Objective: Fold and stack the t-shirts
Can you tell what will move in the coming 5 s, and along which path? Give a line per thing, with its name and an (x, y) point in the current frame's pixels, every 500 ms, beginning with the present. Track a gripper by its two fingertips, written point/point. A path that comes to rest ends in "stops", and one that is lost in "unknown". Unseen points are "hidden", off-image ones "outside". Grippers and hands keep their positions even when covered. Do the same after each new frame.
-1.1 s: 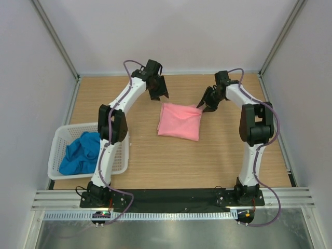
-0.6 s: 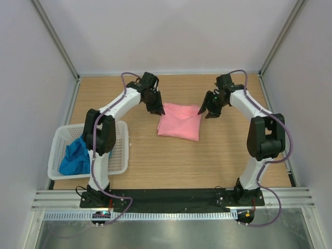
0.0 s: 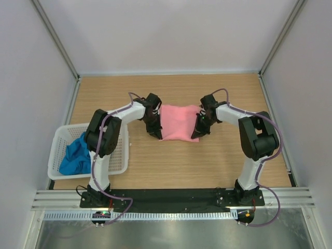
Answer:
folded pink t-shirt: (179, 123) (179, 137) (179, 137) (179, 137) (180, 135) stops
robot's left gripper: (161, 139)/(162, 139) (157, 156)/(160, 156) (150, 126)/(157, 125) (157, 123)/(161, 122) (158, 121)/(158, 121) (155, 115)/(155, 115) (166, 120)/(168, 119) (162, 122)/(163, 122) (156, 122)/(158, 121) (181, 139)/(181, 139) (174, 143)/(175, 143)
robot's right gripper: (192, 138)/(192, 138) (197, 152)/(200, 153) (194, 121)/(202, 124) (195, 120)/(197, 121) (196, 118)/(196, 118) (192, 109)/(194, 110) (198, 106)/(207, 108) (190, 119)/(190, 119) (196, 114)/(196, 114) (185, 140)/(185, 140) (188, 142)/(188, 142)

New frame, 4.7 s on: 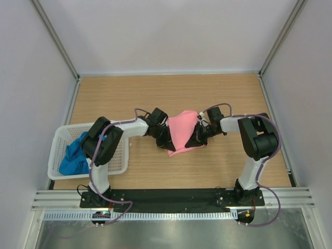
folded pink t-shirt: (181, 133) (181, 133) (181, 133) (181, 133) (181, 133) (181, 133) (189, 127) (216, 113) (236, 97) (241, 92) (244, 90)
robot's left gripper: (175, 150)/(175, 150) (179, 137)/(179, 137) (175, 148)/(176, 148) (171, 139)/(176, 138) (162, 142)/(167, 141) (156, 142)/(161, 140) (149, 143)/(155, 141) (147, 146)/(153, 146) (149, 137)/(155, 136) (149, 133)/(155, 132) (149, 133)/(154, 132)
robot's right gripper: (186, 146)/(186, 146) (194, 138)/(194, 138) (200, 142)/(201, 143) (194, 108)/(205, 112) (190, 117)/(198, 119) (189, 120)/(192, 120) (200, 118)/(200, 118) (230, 105)/(230, 105) (250, 85)/(250, 85) (251, 78)/(251, 78) (256, 78)/(258, 78)

